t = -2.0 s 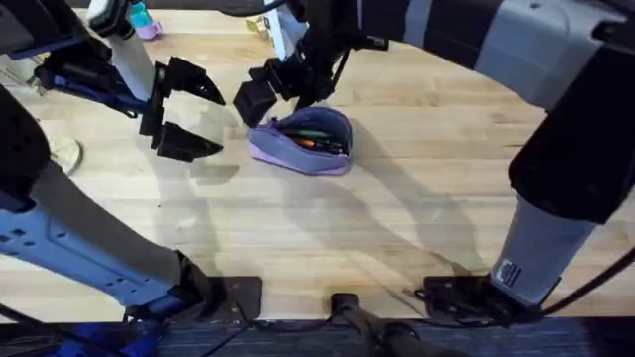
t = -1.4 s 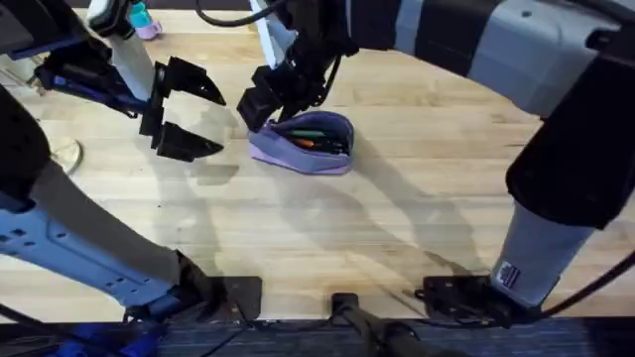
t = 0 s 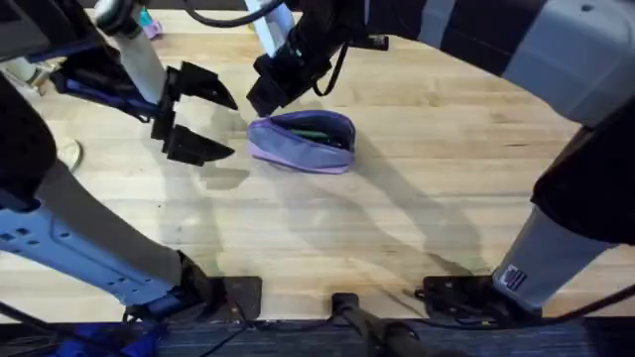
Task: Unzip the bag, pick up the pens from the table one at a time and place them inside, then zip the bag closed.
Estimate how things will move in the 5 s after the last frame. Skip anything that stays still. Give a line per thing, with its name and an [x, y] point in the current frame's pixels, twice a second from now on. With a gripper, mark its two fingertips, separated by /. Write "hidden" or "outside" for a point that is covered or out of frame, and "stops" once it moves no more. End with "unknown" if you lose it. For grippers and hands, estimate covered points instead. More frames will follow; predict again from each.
robot's left gripper: [238, 104]/[236, 143] [257, 111]/[252, 150] [258, 101]/[256, 142] [269, 95]/[268, 136] [271, 104]/[271, 139] [273, 120]/[273, 120] [273, 120]/[273, 120] [273, 120]/[273, 120] [273, 118]/[273, 121] [269, 106]/[270, 138] [242, 93]/[242, 128]
robot's right gripper: [266, 109]/[266, 109] [267, 109]/[268, 109] [268, 109]/[268, 109] [268, 109]/[268, 109] [268, 109]/[268, 109] [275, 107]/[275, 107] [325, 113]/[325, 113] [351, 96]/[351, 96] [332, 85]/[373, 67] [326, 83]/[370, 69] [295, 78]/[340, 70]

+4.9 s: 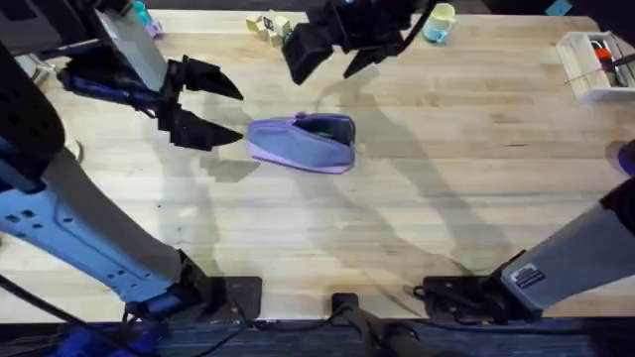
robot's left gripper: [246, 95]/[247, 129] [226, 95]/[228, 129] [225, 95]/[227, 129] [225, 95]/[227, 129] [225, 95]/[227, 129] [231, 94]/[232, 130] [273, 91]/[271, 129] [279, 112]/[279, 115] [282, 114]/[282, 114] [280, 119]/[280, 119] [280, 119]/[280, 119]
robot's right gripper: [303, 76]/[348, 69] [280, 99]/[325, 91] [280, 107]/[322, 101] [279, 121]/[305, 116] [293, 121]/[294, 121] [293, 110]/[294, 110] [296, 100]/[296, 100] [296, 100]/[296, 100] [322, 105]/[322, 105] [372, 103]/[372, 103] [389, 97]/[389, 97]

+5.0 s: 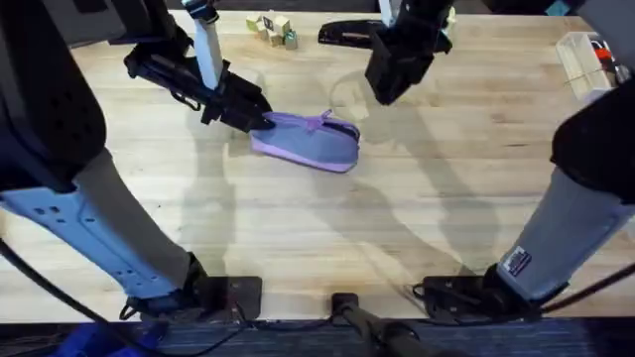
robot's left gripper: [280, 119]/[280, 119] [280, 119]/[280, 119] [277, 107]/[275, 138] [240, 84]/[239, 118] [238, 84]/[237, 118] [238, 84]/[237, 119] [238, 84]/[237, 119] [238, 84]/[237, 119] [263, 83]/[258, 122] [275, 102]/[269, 134] [281, 121]/[281, 121]
robot's right gripper: [389, 97]/[389, 97] [337, 71]/[383, 49] [336, 112]/[336, 61] [340, 122]/[323, 69] [327, 136]/[310, 93] [323, 144]/[307, 106] [318, 136]/[311, 121] [315, 129]/[315, 129] [315, 125]/[315, 125] [317, 125]/[317, 125] [334, 131]/[334, 131]

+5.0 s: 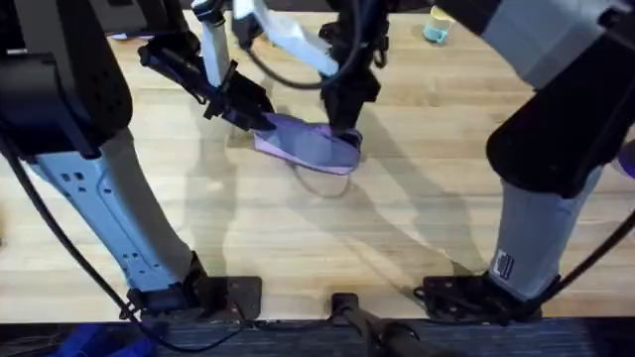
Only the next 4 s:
robot's left gripper: [281, 121]/[281, 121] [281, 119]/[281, 119] [273, 114]/[273, 114] [269, 115]/[269, 115] [269, 115]/[269, 115] [269, 99]/[265, 130] [264, 88]/[259, 118] [221, 50]/[226, 97] [131, 28]/[187, 74]
robot's right gripper: [334, 131]/[334, 131] [357, 113]/[357, 112] [385, 121]/[385, 121] [396, 139]/[396, 139] [382, 116]/[389, 87] [361, 97]/[378, 68] [388, 66]/[413, 26] [433, 100]/[465, 49] [398, 44]/[448, 13]

